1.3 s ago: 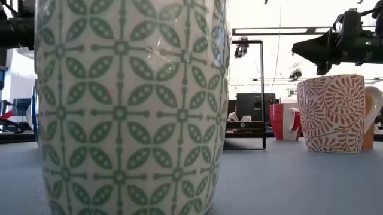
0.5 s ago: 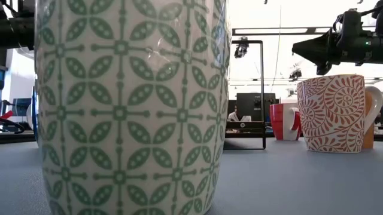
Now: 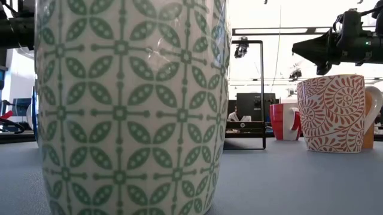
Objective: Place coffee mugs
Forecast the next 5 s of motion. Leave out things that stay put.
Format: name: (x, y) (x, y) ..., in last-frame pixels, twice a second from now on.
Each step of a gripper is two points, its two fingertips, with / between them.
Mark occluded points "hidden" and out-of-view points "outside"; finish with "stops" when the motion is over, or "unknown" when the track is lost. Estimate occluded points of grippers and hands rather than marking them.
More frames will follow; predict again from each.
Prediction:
robot's left gripper: (96, 28)/(96, 23) (96, 28)/(96, 23) (96, 28)/(96, 23) (96, 28)/(96, 23) (96, 28)/(96, 23) (96, 28)/(96, 23) (96, 28)/(96, 23) (103, 38)/(103, 33) (105, 61)/(108, 59) (102, 75)/(107, 74) (111, 92)/(117, 91)

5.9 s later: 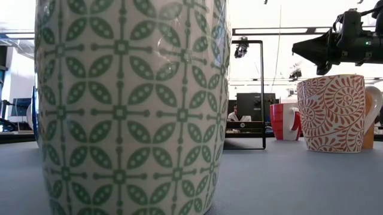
robot's left gripper: (118, 116)/(119, 116) (137, 100)/(138, 100) (157, 78)/(157, 78) (176, 90)/(176, 90) (184, 96)/(185, 96) (186, 98)/(186, 98) (190, 97)/(191, 97) (190, 95)/(192, 96) (192, 92)/(194, 92) (184, 76)/(186, 75) (155, 61)/(157, 59)

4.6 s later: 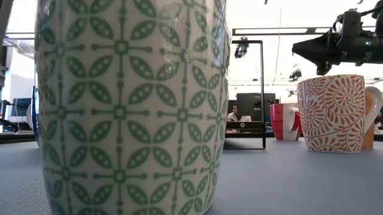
red and white mug: (285, 122) (285, 122) (285, 122) (285, 122) (285, 122) (286, 122) (287, 122) (288, 122) (288, 122) (288, 122) (274, 112)
robot's left gripper: (180, 70)/(182, 70) (149, 62)/(151, 60) (133, 66)/(134, 64) (132, 66)/(134, 64) (132, 66)/(134, 64) (131, 68)/(133, 66) (130, 71)/(131, 69) (127, 74)/(129, 72) stops
robot's right gripper: (292, 52)/(292, 54) (292, 52)/(291, 54) (292, 52)/(291, 54) (293, 45)/(292, 48) (287, 65)/(288, 67) (275, 80)/(277, 82) (267, 94)/(274, 96) (260, 97)/(266, 98) (270, 97)/(276, 98) (273, 112)/(277, 112) (269, 104)/(269, 104)

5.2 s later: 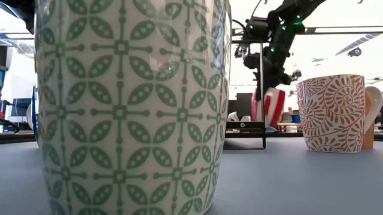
red and white mug: (267, 107) (251, 107) (235, 107) (221, 107) (215, 107) (218, 109) (217, 109) hidden hidden hidden hidden
robot's left gripper: (127, 75)/(129, 73) (127, 75)/(128, 73) (124, 78)/(126, 77) (124, 79)/(126, 77) (123, 80)/(125, 78) (123, 81)/(124, 80) (123, 81)/(124, 80) (123, 82)/(124, 80) (123, 82)/(124, 80) (135, 74)/(137, 71) (127, 79)/(128, 75)
robot's right gripper: (256, 95)/(256, 95) (235, 85)/(235, 85) (221, 93)/(221, 93) (214, 96)/(214, 96) (209, 94)/(209, 94) (213, 95)/(213, 95) (212, 95)/(213, 95) (208, 93)/(210, 93) (212, 82)/(213, 82) (228, 76)/(230, 77) (250, 58)/(251, 59)

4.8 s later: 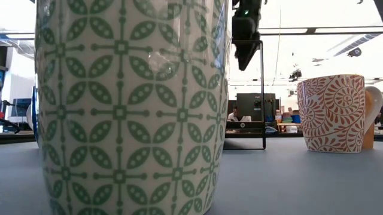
robot's left gripper: (127, 86)/(128, 83) (119, 68)/(119, 63) (89, 75)/(92, 70) (80, 99)/(84, 96) (93, 100)/(93, 100) (128, 71)/(128, 71) (160, 69)/(160, 69) (172, 75)/(172, 75) (178, 80)/(179, 80) (185, 84)/(186, 83) (186, 84)/(187, 84)
robot's right gripper: (242, 66)/(243, 67) (269, 58)/(270, 59) (296, 76)/(297, 76) (309, 83)/(309, 83) (305, 82)/(305, 82) (302, 82)/(303, 82) (300, 82)/(300, 82) (299, 82)/(299, 82) stops

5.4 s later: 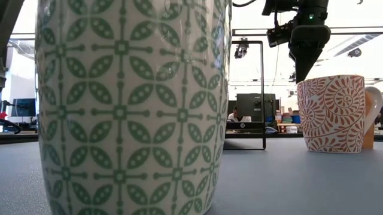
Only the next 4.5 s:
robot's left gripper: (189, 83)/(191, 82) (192, 89)/(193, 89) (192, 82)/(193, 82) (193, 85)/(195, 85) (192, 91)/(193, 91) (190, 92)/(191, 91) (190, 78)/(191, 78) (192, 60)/(193, 59) (193, 26)/(194, 25) (193, 17)/(195, 15)
robot's right gripper: (297, 81)/(297, 82) (297, 81)/(297, 82) (297, 81)/(297, 82) (297, 81)/(297, 82) (297, 81)/(297, 82) (297, 81)/(297, 82) (297, 81)/(297, 82) (315, 80)/(315, 81) (375, 85)/(371, 86) (369, 87)/(363, 87)

